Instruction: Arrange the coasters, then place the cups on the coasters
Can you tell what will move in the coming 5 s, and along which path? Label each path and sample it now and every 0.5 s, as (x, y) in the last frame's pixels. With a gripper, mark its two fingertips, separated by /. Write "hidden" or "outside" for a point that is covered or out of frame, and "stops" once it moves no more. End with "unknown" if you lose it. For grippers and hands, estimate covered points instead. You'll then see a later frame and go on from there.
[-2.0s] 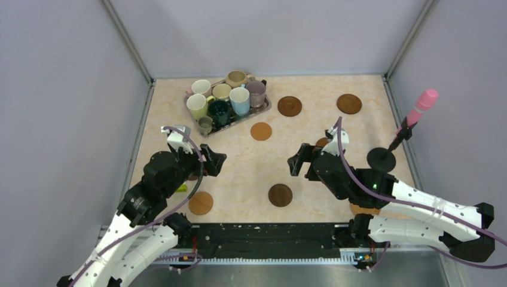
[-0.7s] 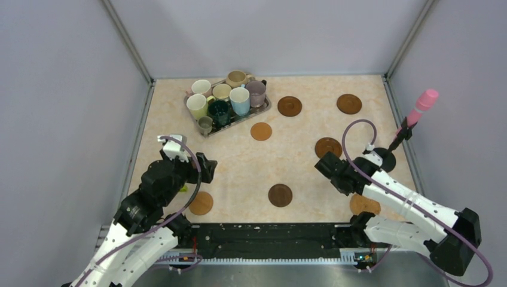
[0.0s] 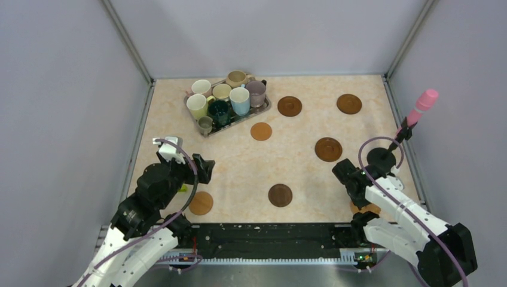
large tan woven coaster: (365, 205) (365, 205) (355, 200) (340, 195) (324, 191) (320, 192) (317, 192) stops
robot's right gripper: (362, 199)/(362, 199) (357, 200)/(357, 200) (351, 196)/(352, 197) (330, 187)/(330, 187) (313, 189)/(313, 189) (302, 188)/(302, 188) (285, 180)/(287, 180) (276, 186)/(278, 186) (279, 193)/(280, 193) (285, 196)/(286, 196) (304, 176)/(307, 177)

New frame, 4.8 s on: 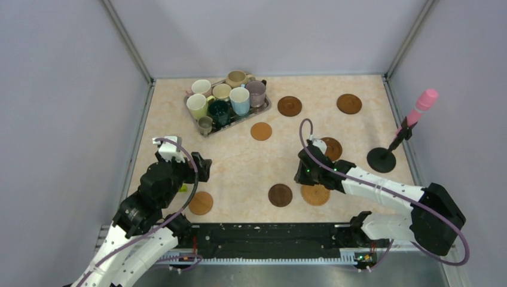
light wooden coaster: (200, 203) (200, 203) (200, 203) (200, 203) (200, 203) (200, 203) (200, 203) (234, 183) (267, 172) (281, 170) (288, 170)
robot's left gripper: (187, 159)/(210, 160) (187, 159)/(210, 160) (187, 159)/(210, 160) (187, 159)/(209, 160) (171, 160)/(195, 158) (165, 161)/(189, 157) stops
robot's right gripper: (296, 178)/(298, 178) (310, 185)/(313, 186) (308, 189)/(310, 189) (302, 167)/(307, 168) (241, 178)/(242, 178) (205, 191)/(205, 191) (206, 199)/(206, 199) (242, 178)/(242, 178) (274, 167)/(275, 167) (294, 164)/(294, 164) (290, 161)/(290, 161)

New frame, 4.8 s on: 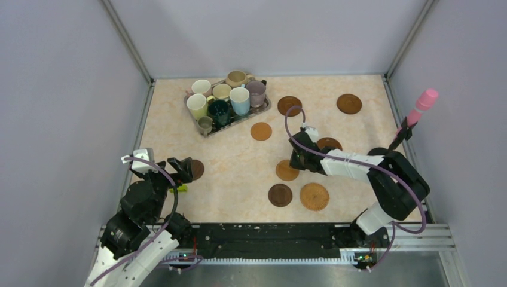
brown rimmed wooden coaster: (328, 149) (328, 149) hidden hidden hidden (328, 149) (327, 150) (326, 150) (323, 154) (320, 159) (314, 164)
robot's right gripper: (292, 163)/(293, 163) (288, 161)/(288, 161) (281, 158)/(281, 158) (289, 151)/(289, 151) (328, 139)/(328, 139) (337, 142)/(337, 142) (331, 148)/(331, 148) (325, 152)/(326, 152) (323, 154)/(323, 154) (317, 162)/(317, 162) (313, 165)/(313, 165)

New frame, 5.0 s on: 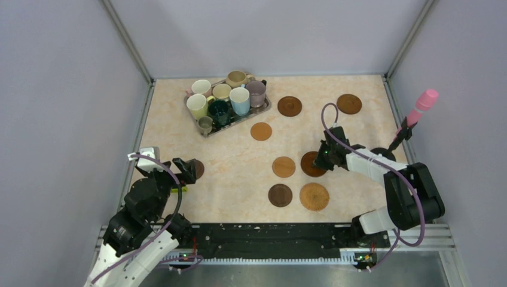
brown rimmed wooden coaster: (349, 104) (349, 104) (349, 104) (349, 104) (349, 104) (347, 104) (345, 105) (341, 107) (327, 120) (315, 133) (313, 136)
robot's right gripper: (313, 165)/(313, 165) (313, 169)/(313, 169) (314, 170)/(314, 170) (312, 143)/(312, 143) (328, 111)/(328, 111) (341, 103)/(341, 103) (347, 102)/(348, 102) (338, 108)/(338, 108) (321, 121)/(321, 121) (314, 136)/(314, 136) (313, 139)/(313, 139)

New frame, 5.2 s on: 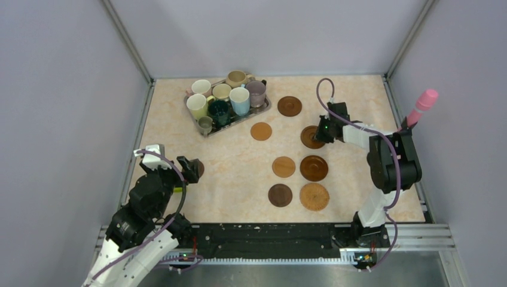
brown rimmed wooden coaster: (289, 106) (289, 106) (289, 106) (289, 106) (291, 106) (304, 109) (310, 112) stops
robot's right gripper: (313, 140)/(313, 140) (313, 139)/(313, 139) (302, 113)/(303, 113) (293, 104)/(293, 104) (293, 105)/(293, 105) (306, 109)/(306, 109) (314, 114)/(314, 114) (313, 114)/(313, 114) (305, 107)/(305, 107) (264, 123)/(264, 123) (259, 132)/(259, 132)

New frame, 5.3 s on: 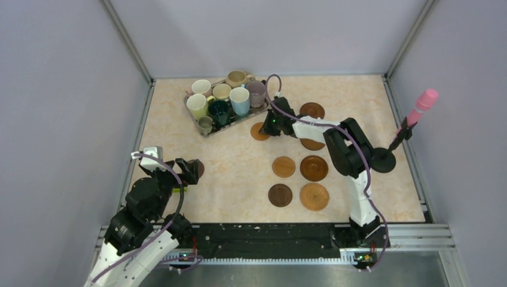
light wooden coaster: (261, 131) (265, 133) (272, 131) (281, 123) (283, 115) stops
dark walnut flat coaster: (193, 170) (193, 170) (193, 170) (193, 170) (193, 170) (193, 170) (193, 170) (193, 170) (193, 170) (211, 169) (236, 169)
robot's left gripper: (174, 161)/(197, 160) (174, 161)/(197, 159) (174, 161)/(197, 159) (174, 161)/(197, 159) (174, 161)/(197, 159) (178, 161)/(201, 159) (185, 157)/(207, 153) (174, 164)/(187, 154) (177, 170)/(184, 163) (188, 167)/(192, 163) (223, 166)/(227, 163)
robot's right gripper: (260, 132)/(260, 132) (270, 134)/(270, 134) (282, 129)/(282, 129) (286, 116)/(286, 116) (288, 108)/(288, 108) (288, 107)/(289, 107) (282, 103)/(286, 104) (276, 135)/(289, 133) (279, 140)/(292, 138) (280, 143)/(293, 141) (280, 151)/(291, 151)

